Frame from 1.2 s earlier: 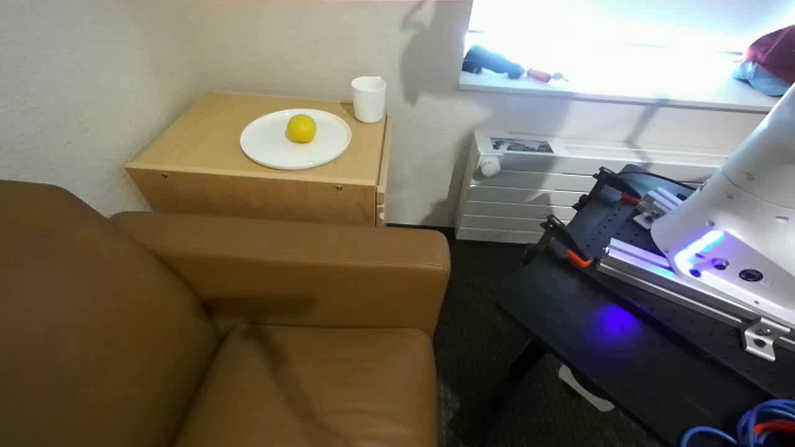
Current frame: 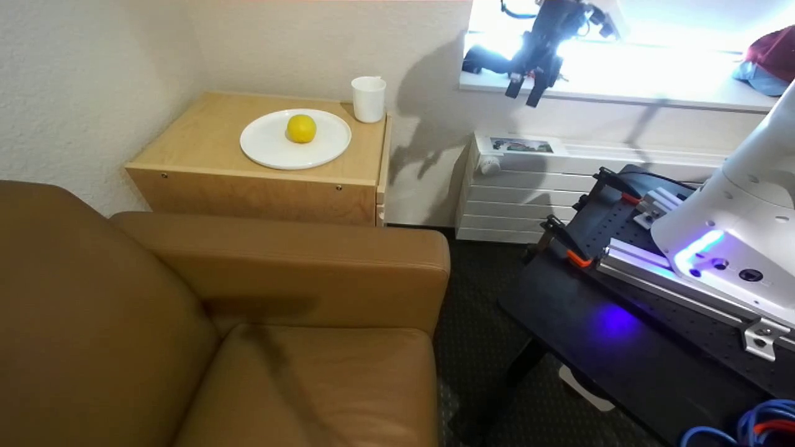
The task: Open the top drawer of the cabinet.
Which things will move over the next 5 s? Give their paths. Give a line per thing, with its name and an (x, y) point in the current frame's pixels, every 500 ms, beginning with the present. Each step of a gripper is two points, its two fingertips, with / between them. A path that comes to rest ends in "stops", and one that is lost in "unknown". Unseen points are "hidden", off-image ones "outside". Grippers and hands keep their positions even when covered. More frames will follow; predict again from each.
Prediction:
gripper: (530, 103)/(513, 96) (472, 164)/(441, 158) (449, 166)/(415, 158) (423, 152)/(392, 138) (430, 159)/(399, 147) (435, 184)/(404, 175) (415, 179)/(384, 168) (416, 182)/(386, 170) (414, 187)/(383, 175) stops

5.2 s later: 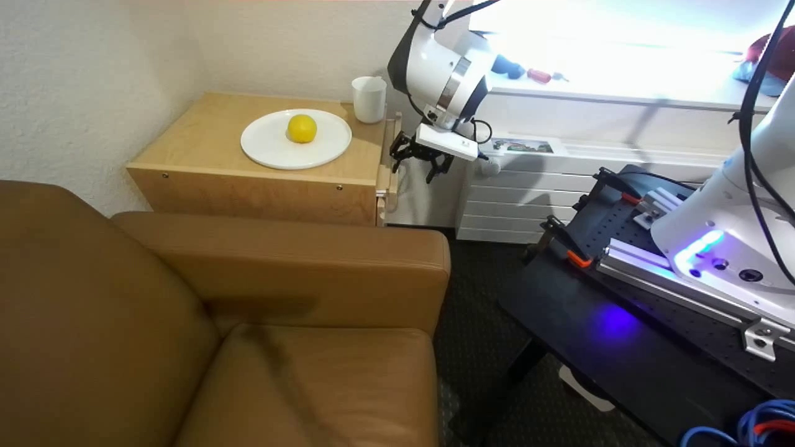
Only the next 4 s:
wooden top drawer: (389, 159) (397, 159) (400, 159) (400, 159) (400, 159) (397, 159) (403, 159) (423, 160) (440, 161)
gripper: (427, 181)/(396, 173) (475, 176)/(445, 168) (490, 170)/(463, 157) (476, 140)/(449, 122) (447, 161)/(419, 144) (438, 176)/(409, 166) (448, 171)/(418, 162) (486, 170)/(457, 159) (516, 169)/(487, 156)

